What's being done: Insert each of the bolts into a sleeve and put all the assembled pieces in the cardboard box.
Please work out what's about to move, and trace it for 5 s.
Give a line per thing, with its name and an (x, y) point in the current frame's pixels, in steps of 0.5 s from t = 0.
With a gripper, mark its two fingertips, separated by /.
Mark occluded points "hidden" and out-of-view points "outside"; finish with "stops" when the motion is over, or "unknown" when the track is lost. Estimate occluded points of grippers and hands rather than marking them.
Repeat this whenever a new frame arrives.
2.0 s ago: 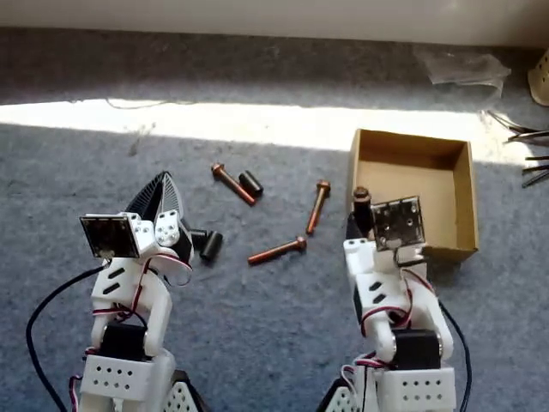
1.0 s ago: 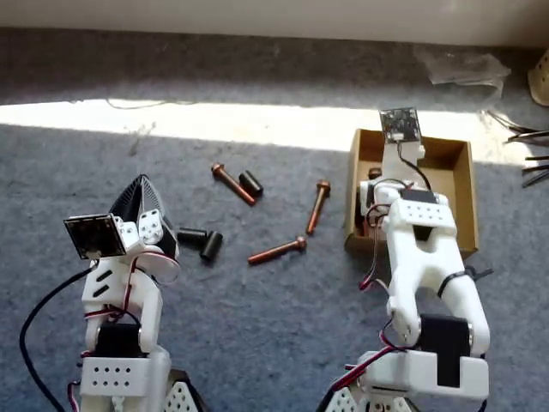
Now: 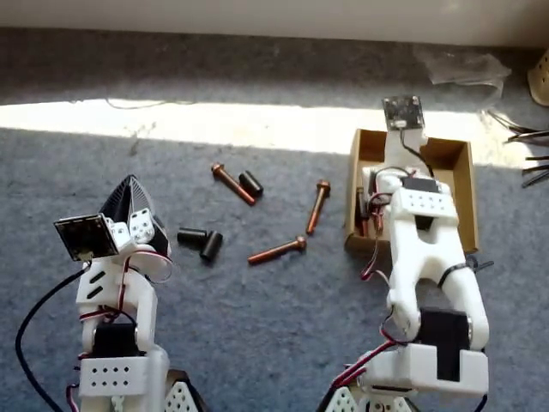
left gripper: (130, 175)/(133, 175) (128, 173)/(131, 173) (134, 185)/(138, 185) (141, 196)/(144, 196) (113, 200)/(116, 200) (91, 204)/(94, 204) stops
right gripper: (368, 192)/(395, 190) (366, 176)/(391, 172) (313, 182)/(337, 173) (260, 188)/(282, 173) (250, 186)/(273, 171) (241, 183)/(264, 170) (238, 185)/(261, 172) (239, 187)/(261, 174) (239, 188)/(262, 174) (242, 186)/(263, 173) (244, 185)/(266, 172)

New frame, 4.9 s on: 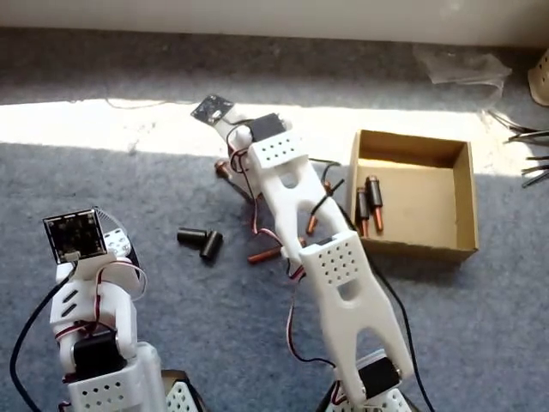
black sleeve: hidden hidden hidden hidden hidden hidden hidden hidden (262, 184) (279, 212) (296, 241)
copper bolt: (238, 182) (233, 185) (229, 187) (225, 190) stops
left gripper: (93, 207)/(96, 207) (93, 207)/(96, 207) (93, 207)/(96, 207) (93, 207)/(96, 207) (93, 207)/(96, 207) (94, 209)/(98, 209) (96, 209)/(99, 209) (110, 202)/(113, 202) (125, 195)/(129, 195) (145, 191)/(152, 191) (165, 187)/(176, 187)
right gripper: (244, 185)/(266, 172) (243, 186)/(264, 173) (242, 188)/(262, 175) (241, 190)/(261, 177) (242, 190)/(258, 179) (241, 175)/(257, 164) (235, 152)/(252, 140) (244, 171)/(261, 158) (254, 191)/(272, 177) (270, 218)/(289, 206) (286, 244)/(305, 234)

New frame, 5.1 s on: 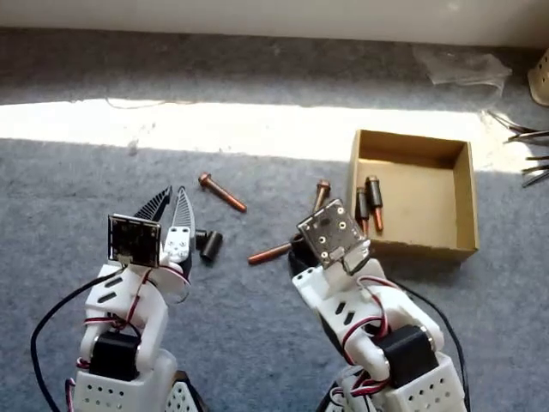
black sleeve: (301, 248) (311, 247) (322, 245) stops
left gripper: (171, 186)/(182, 186) (181, 176)/(193, 176) (189, 165)/(201, 164) (191, 168)/(205, 162) (192, 176)/(208, 165) (195, 181)/(212, 169) (197, 187)/(215, 173) (202, 189)/(218, 174) (203, 188)/(218, 175) (203, 187)/(214, 177) (203, 186)/(212, 178)
right gripper: (291, 251)/(310, 242) (300, 249)/(320, 241) (310, 246)/(332, 239) stops

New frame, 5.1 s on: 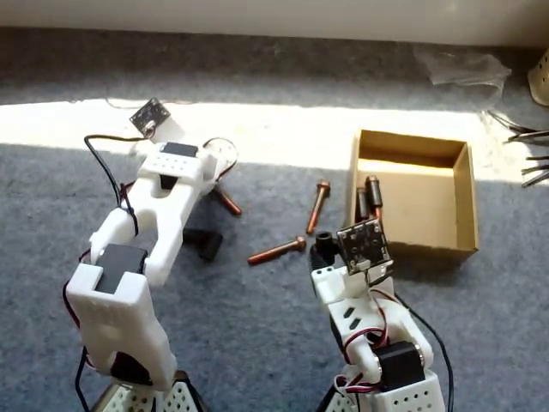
copper bolt: (220, 193) (219, 194) (215, 197) (209, 198) (202, 197) hidden hidden hidden (202, 196) hidden hidden
right gripper: (313, 247)/(335, 241) (313, 247)/(335, 241) (313, 247)/(335, 241) (313, 247)/(335, 241) (313, 247)/(335, 241) (307, 248)/(329, 241) (304, 249)/(325, 241) stops

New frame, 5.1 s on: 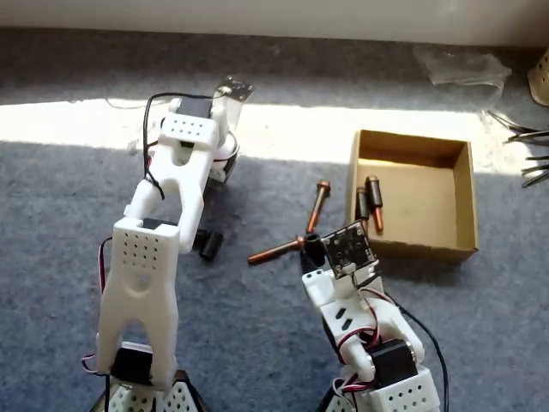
black sleeve: (315, 249) (307, 252) (297, 237) (287, 224) (273, 222) (273, 217) (273, 220) stops
copper bolt: hidden (205, 174) (209, 164) (200, 163) (192, 169) (200, 152) (213, 147) (230, 161) (242, 173) (245, 177) (249, 181)
left gripper: (196, 179)/(208, 185) (201, 165)/(212, 170) (208, 147)/(220, 153) (200, 142)/(213, 147) (189, 147)/(203, 150) (191, 135)/(207, 138) (205, 138)/(225, 140) (222, 154)/(244, 156) (235, 167)/(257, 169) (239, 170)/(260, 173) (243, 173)/(264, 176)
right gripper: (303, 250)/(324, 242) (294, 253)/(316, 244) (285, 237)/(307, 227) (275, 224)/(296, 215) (261, 221)/(282, 211) (260, 215)/(281, 206) (261, 218)/(282, 210) stops

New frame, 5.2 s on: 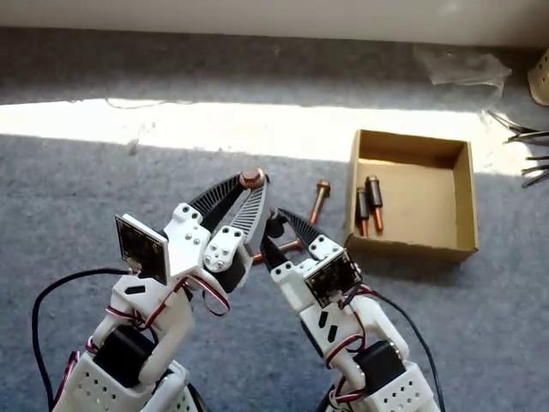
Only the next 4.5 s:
copper bolt: (250, 183) (250, 182) (252, 180) (255, 184) (261, 192) (263, 197) (266, 202) (269, 207) (273, 211) (276, 215)
left gripper: (244, 174)/(265, 178) (244, 174)/(265, 177) (245, 172)/(267, 174) (249, 176)/(269, 179) (254, 185)/(274, 189) (256, 190)/(276, 194) (259, 195)/(278, 199) (261, 196)/(284, 202) (264, 195)/(290, 204) (267, 195)/(296, 207)

